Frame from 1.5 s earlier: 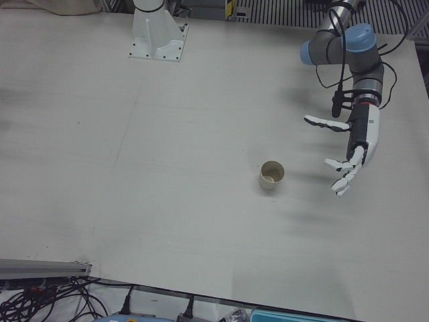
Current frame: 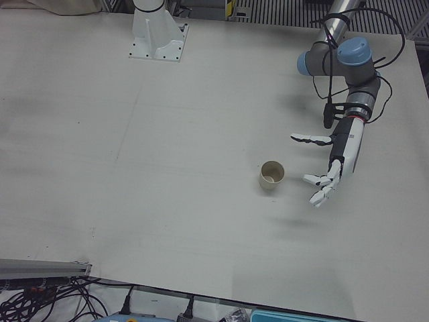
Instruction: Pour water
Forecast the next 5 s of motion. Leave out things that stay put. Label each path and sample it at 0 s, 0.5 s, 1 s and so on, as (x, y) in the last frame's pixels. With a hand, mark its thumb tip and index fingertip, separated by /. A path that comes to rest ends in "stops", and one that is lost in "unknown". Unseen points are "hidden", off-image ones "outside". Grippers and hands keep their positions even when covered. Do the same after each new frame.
right robot hand: (291, 135)/(303, 177) (288, 139)/(299, 179) (284, 143)/(295, 182) (281, 147)/(291, 184) (277, 150)/(287, 187) (273, 153)/(282, 189) (270, 155)/(278, 190) (267, 155)/(274, 190) (262, 156)/(269, 189) (258, 157)/(264, 189) (254, 158)/(262, 188)

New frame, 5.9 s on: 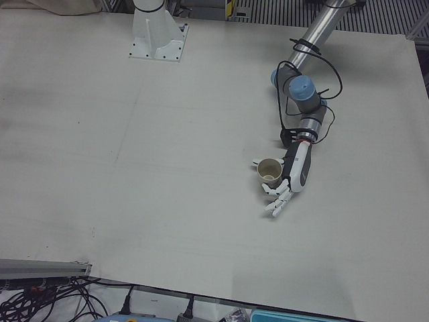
beige cup: (269, 172) (266, 170) (262, 167) (254, 163) (252, 161) (250, 160) (247, 159) stops
right robot hand: (253, 162)/(263, 184) (252, 165)/(259, 182) (248, 166)/(254, 179) (240, 161)/(246, 176) (239, 160)/(243, 174) (238, 159)/(241, 173) (238, 158)/(239, 172) stops

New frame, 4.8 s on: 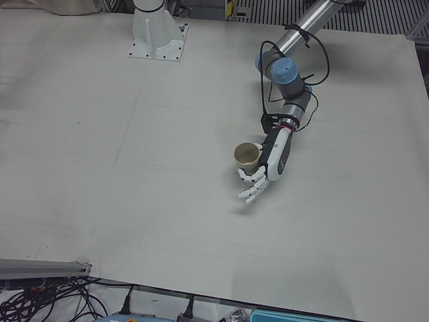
beige cup: (247, 157) (248, 157) (248, 157) (247, 156) (218, 148) (183, 143) (141, 139) (110, 133) (89, 126) (84, 124) (80, 121)
right robot hand: (238, 156)/(239, 169) (238, 156)/(239, 169) (239, 156)/(240, 168) (237, 155)/(238, 167) (209, 147)/(208, 160) (176, 141)/(173, 155) (136, 137)/(131, 151) (107, 130)/(99, 144) (87, 123)/(77, 137) (82, 121)/(73, 135) (77, 119)/(68, 132)

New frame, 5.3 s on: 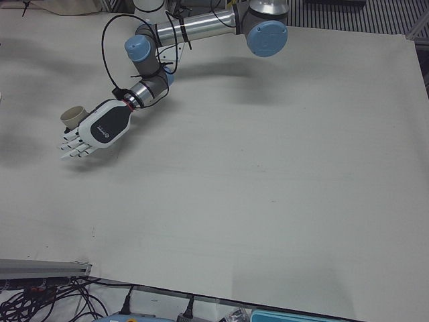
beige cup: (76, 119) (72, 117) (70, 117) (69, 116) (67, 116) (62, 116) (61, 114) (64, 111) (64, 110) (70, 116) (109, 130)
white paper cup: hidden (15, 109) (28, 98) (26, 89) (18, 84) hidden hidden hidden hidden hidden hidden
right robot hand: (74, 117)/(65, 131) (70, 115)/(59, 129) (68, 115)/(58, 128) (67, 114)/(56, 127) (65, 114)/(53, 128) (60, 115)/(47, 129) (59, 113)/(47, 128) (62, 110)/(48, 125) (62, 109)/(47, 125) (67, 114)/(52, 130) (102, 128)/(92, 142)
left robot hand: outside (23, 99)/(19, 123) (39, 88)/(30, 113) (38, 78)/(28, 104) (31, 73)/(20, 99) outside outside outside outside outside outside

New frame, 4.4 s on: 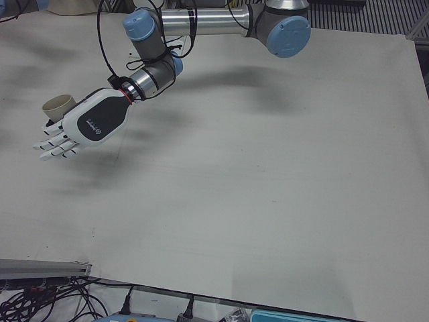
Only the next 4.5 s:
beige cup: (62, 111) (89, 128) (155, 134) (220, 141) (279, 147) (292, 155) (298, 161) (300, 163) (303, 164) (303, 165)
right robot hand: (60, 109)/(44, 125) (84, 126)/(73, 140) (146, 133)/(139, 146) (208, 141)/(206, 152) (264, 148)/(266, 159) (278, 156)/(281, 166) (286, 161)/(289, 171) (289, 162)/(291, 173) (291, 157)/(294, 175) (290, 145)/(293, 177)

